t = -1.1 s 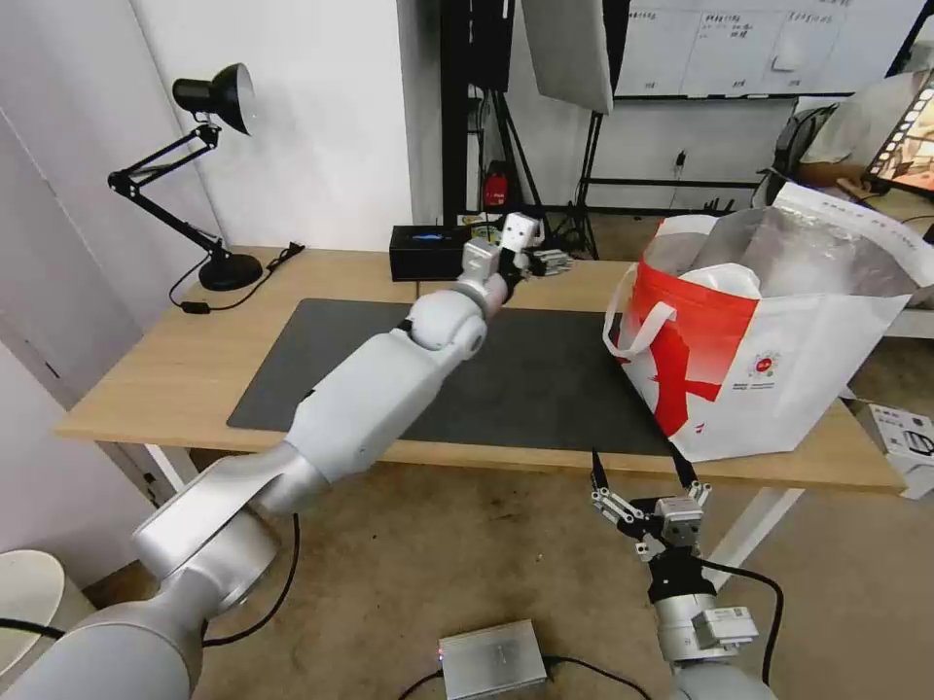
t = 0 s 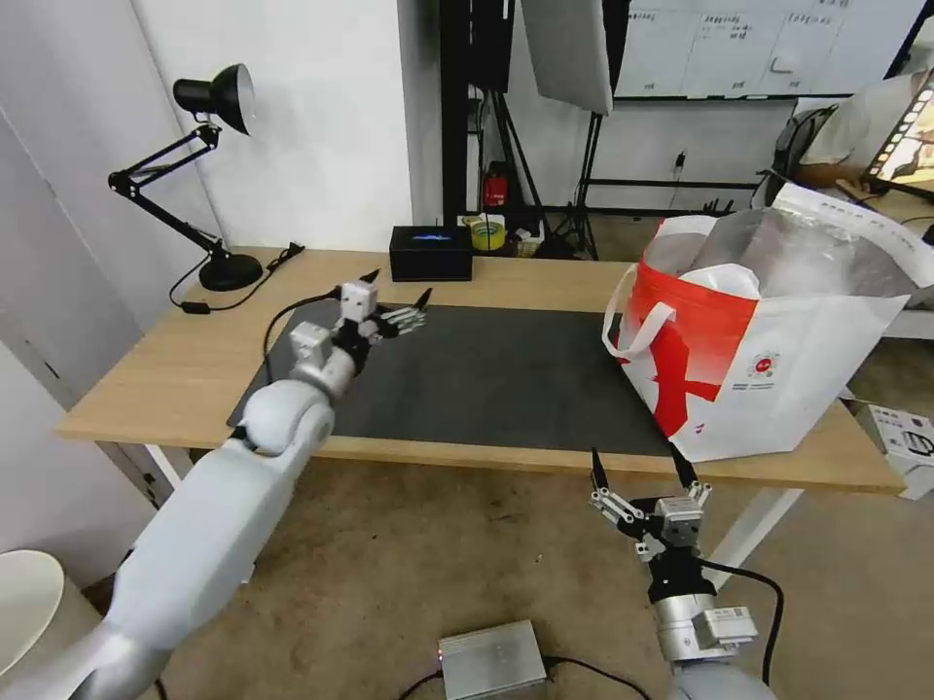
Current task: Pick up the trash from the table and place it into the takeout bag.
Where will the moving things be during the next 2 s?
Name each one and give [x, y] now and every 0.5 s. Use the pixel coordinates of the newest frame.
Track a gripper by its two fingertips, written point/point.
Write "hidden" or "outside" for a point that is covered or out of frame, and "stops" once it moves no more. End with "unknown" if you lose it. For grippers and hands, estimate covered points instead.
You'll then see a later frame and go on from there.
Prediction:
robot's left gripper: [376, 272]/[430, 290] [298, 317]/[359, 329] [280, 375]/[342, 385] [271, 398]/[338, 406] [269, 411]/[335, 418]

